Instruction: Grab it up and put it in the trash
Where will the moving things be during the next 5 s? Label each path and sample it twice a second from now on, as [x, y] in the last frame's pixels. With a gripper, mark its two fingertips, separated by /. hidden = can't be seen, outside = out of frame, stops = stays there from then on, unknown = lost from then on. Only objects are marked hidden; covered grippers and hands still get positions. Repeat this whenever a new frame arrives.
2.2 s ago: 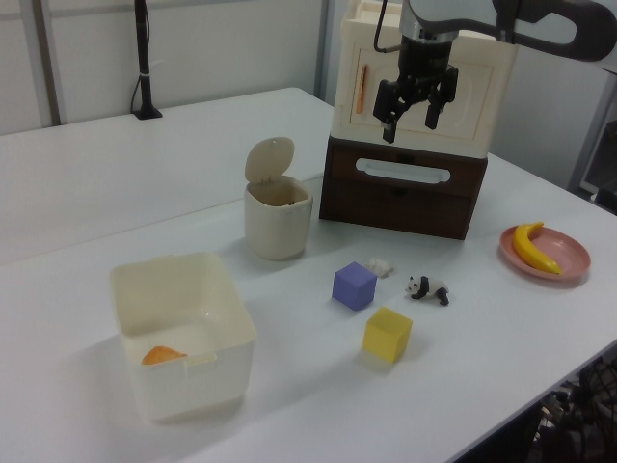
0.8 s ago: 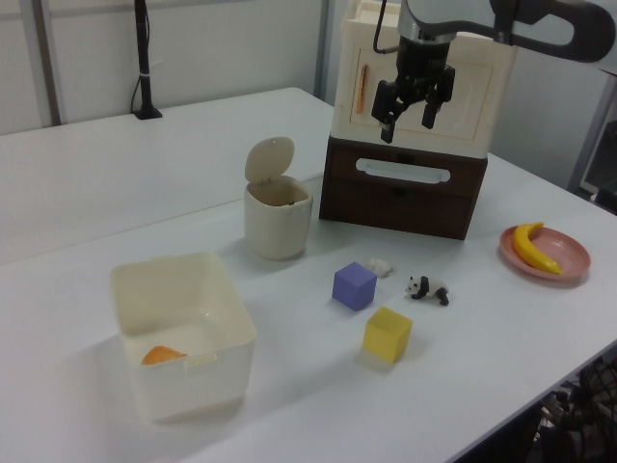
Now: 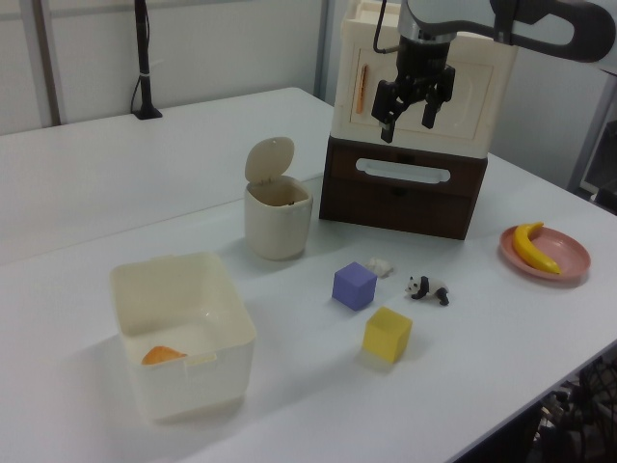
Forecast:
gripper: [426, 127]/[388, 140] [427, 125]/[389, 138] [427, 122]/[388, 135] [430, 125]/[392, 137] [424, 139]/[387, 152] [405, 149]/[370, 163] [397, 182]/[365, 198] [400, 200]/[368, 218] [401, 218]/[372, 238] [403, 230]/[375, 251] [405, 237]/[378, 259]

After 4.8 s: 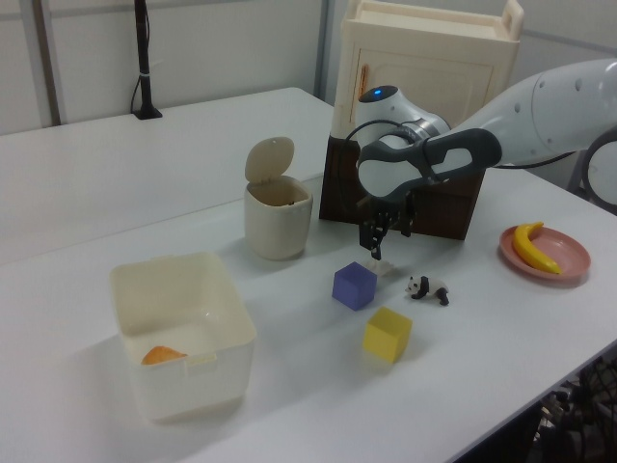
gripper: [405, 236]/[378, 257] [403, 238]/[380, 260] [408, 244]/[393, 271] [407, 247]/[398, 275] [391, 243]/[383, 271] [394, 248]/[391, 269] [396, 252]/[395, 267] [386, 244]/[385, 270] [375, 247]/[375, 273] [381, 249]/[382, 264] [383, 254]/[383, 261]

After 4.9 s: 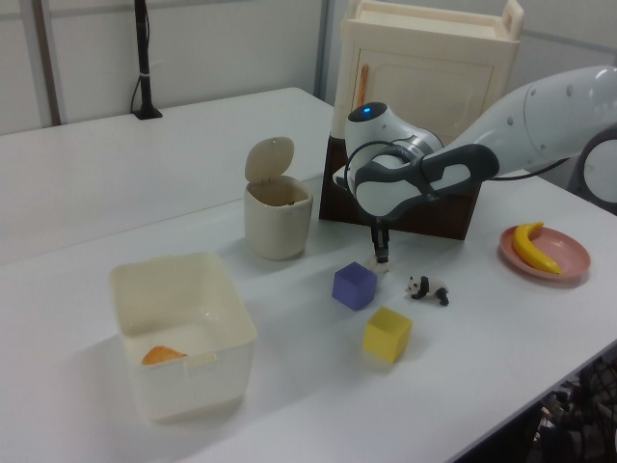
gripper: [383, 254]/[383, 261] [383, 257]/[383, 257] [382, 252]/[383, 260] [380, 231]/[383, 259] [381, 241]/[384, 268] [379, 246]/[382, 273] [376, 243]/[365, 269] [383, 258]/[357, 278] [390, 246]/[359, 261] [387, 247]/[359, 261] [380, 253]/[363, 261]

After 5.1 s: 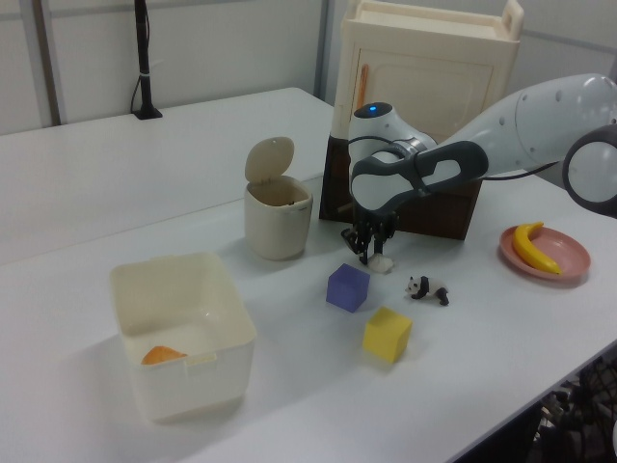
crumpled white paper: [380, 263] [395, 275] stops
gripper: [379, 254]/[363, 261] [370, 258]/[369, 258] [372, 249]/[350, 259] [367, 240]/[333, 255] [377, 237]/[342, 251] [406, 225]/[370, 240] [417, 250]/[381, 267] [417, 256]/[383, 274] [405, 258]/[372, 275] [406, 262]/[373, 280] [412, 266]/[380, 282]

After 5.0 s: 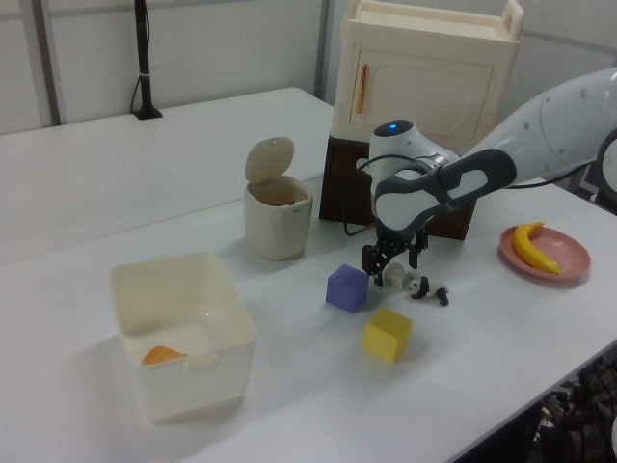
crumpled white paper: [396, 277] [397, 274] [396, 267] [396, 265] [395, 254] [393, 219] [381, 183] [370, 157] [362, 157] [344, 155] [329, 157]
gripper: [412, 266]/[380, 282] [405, 271]/[386, 281] [396, 276]/[394, 277] [396, 276]/[394, 277] [395, 267]/[393, 268] [390, 225]/[388, 226] [378, 190]/[375, 191] [368, 168]/[365, 168] [367, 170]/[365, 171] [339, 167]/[337, 168] [322, 165]/[320, 166]

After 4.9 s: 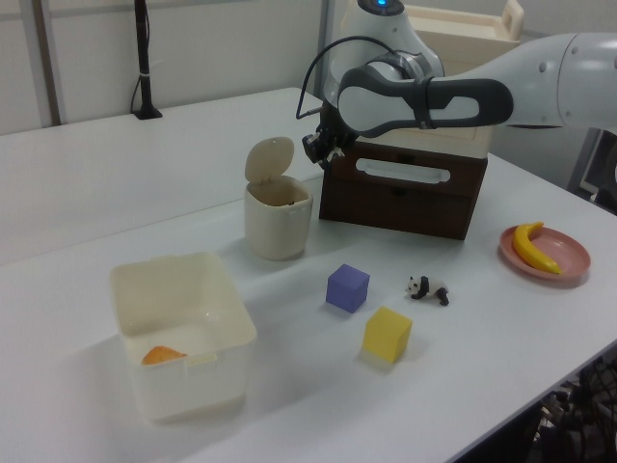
crumpled white paper: [330, 157] [322, 158] [319, 157] [315, 155] [309, 148] [305, 146] [302, 146] [293, 151] [269, 171] hidden hidden
gripper: [323, 166]/[322, 167] [312, 168]/[310, 169] [308, 166]/[306, 167] [303, 163]/[301, 164] [296, 156]/[294, 157] [294, 154]/[292, 154] [288, 155]/[287, 156] [281, 159]/[280, 160] [283, 159]/[272, 165] [286, 157]/[270, 165] [295, 145]/[265, 160]

